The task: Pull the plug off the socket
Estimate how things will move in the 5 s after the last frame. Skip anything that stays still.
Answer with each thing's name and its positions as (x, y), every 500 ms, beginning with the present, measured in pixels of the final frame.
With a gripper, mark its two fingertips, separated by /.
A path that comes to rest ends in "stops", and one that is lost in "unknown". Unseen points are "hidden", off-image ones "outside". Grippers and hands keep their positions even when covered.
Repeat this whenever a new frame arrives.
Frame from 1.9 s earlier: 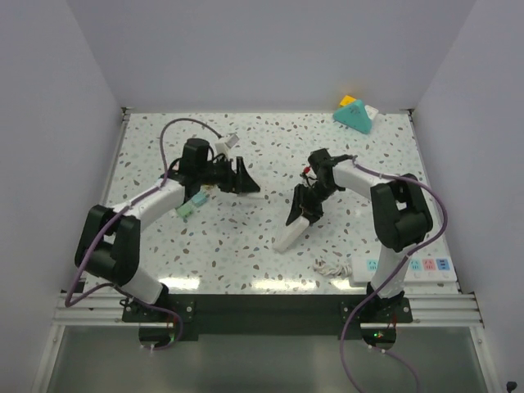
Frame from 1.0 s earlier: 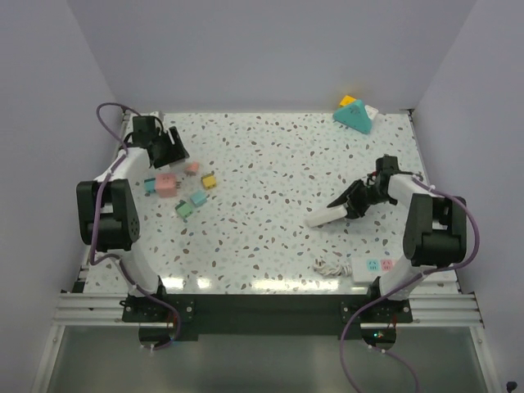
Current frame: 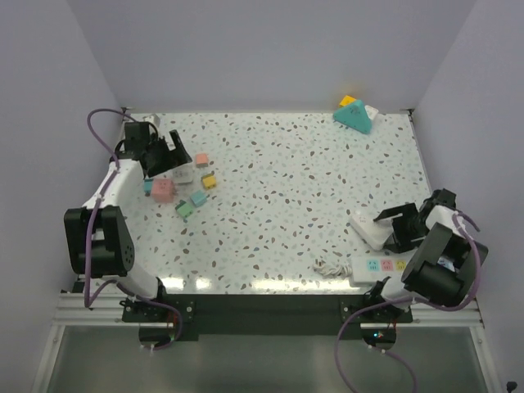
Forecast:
teal triangular socket: (354, 117) (354, 117) (354, 117) (354, 117) (354, 117) hidden (353, 115) (349, 117) (337, 136) (325, 172) (313, 210)
large yellow cube plug: (348, 103) (348, 103) (348, 103) (348, 103) (348, 103) hidden (348, 103) (345, 105) (331, 122) (310, 160) (293, 207)
white patterned cube plug: (370, 113) (370, 113) (370, 113) (370, 113) hidden hidden (369, 112) (366, 111) (354, 124) (333, 152) (304, 188)
robot's left gripper: (167, 169)/(191, 160) (176, 169)/(198, 160) (184, 168)/(205, 159) (191, 173)/(210, 163) (192, 166)/(212, 156) (194, 168)/(213, 158) (194, 168)/(213, 158) (192, 167)/(211, 157) (192, 172)/(212, 161) (217, 174)/(235, 168) (261, 195)/(275, 198)
robot's right gripper: (375, 220)/(382, 245) (373, 219)/(381, 246) (376, 172)/(376, 197) (356, 132)/(349, 150) (304, 99)/(317, 117) (352, 124)/(359, 147) (375, 106)/(362, 128) (363, 103)/(351, 121) (353, 123)/(349, 130) (333, 164)/(336, 172) (307, 206)/(313, 211)

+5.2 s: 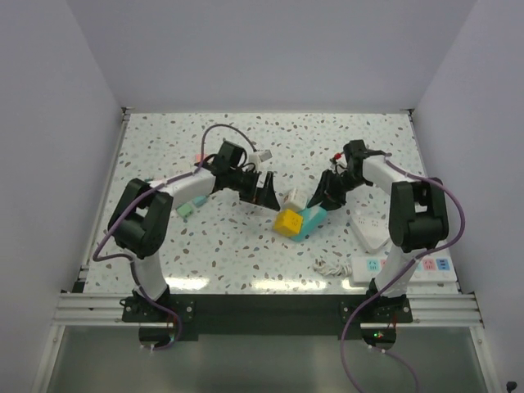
large yellow cube plug: (287, 223) (292, 224) (292, 224) (291, 224) (290, 225) (282, 214) (248, 185) (194, 185) (197, 186) (209, 182) (209, 175)
robot's left gripper: (265, 205)/(280, 209) (273, 222)/(289, 223) (279, 217)/(295, 215) (288, 226)/(301, 226) (288, 226)/(301, 226) (283, 225)/(295, 225) (254, 185)/(266, 185) (187, 186)/(202, 179) (181, 181)/(203, 172) (256, 188)/(275, 187) (279, 196)/(296, 197)

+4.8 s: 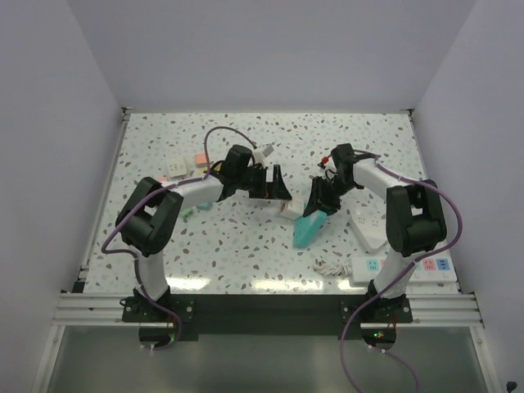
teal triangular socket: (309, 228) (307, 225) (305, 223) (306, 223) (307, 222) (307, 221) (302, 223) (322, 222) (331, 219) (357, 207) (368, 199)
white patterned cube plug: (291, 208) (288, 206) (286, 202) (287, 202) (287, 201) (287, 200) (269, 197) (220, 169) (183, 172) (183, 189) (187, 192)
robot's left gripper: (273, 197)/(291, 197) (281, 202)/(298, 204) (285, 207)/(301, 208) (287, 210)/(301, 209) (286, 209)/(300, 206) (289, 206)/(300, 204) (272, 203)/(283, 201) (225, 174)/(238, 170) (181, 177)/(195, 169) (178, 193)/(193, 185) (175, 192)/(197, 181)
robot's right gripper: (305, 215)/(312, 218) (303, 213)/(310, 216) (301, 210)/(307, 212) (303, 210)/(309, 212) (303, 210)/(310, 212) (303, 209)/(310, 211) (300, 213)/(307, 216) (318, 213)/(325, 216) (331, 209)/(338, 214) (361, 198)/(366, 205) (376, 192)/(378, 201)

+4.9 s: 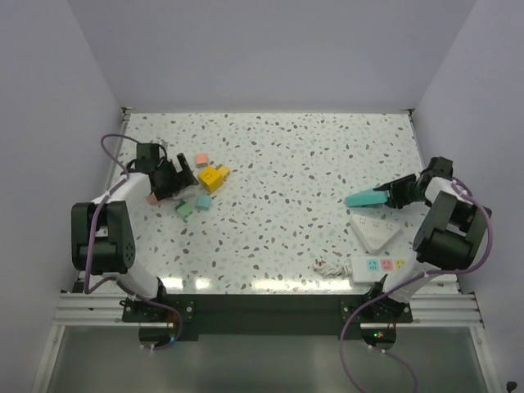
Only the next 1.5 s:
robot's left gripper: (175, 193)/(197, 183) (178, 176)/(199, 166) (185, 168)/(204, 160) (193, 159)/(210, 153)
robot's right gripper: (376, 191)/(378, 199) (374, 188)/(381, 215) (357, 169)/(373, 189) (344, 167)/(366, 177)

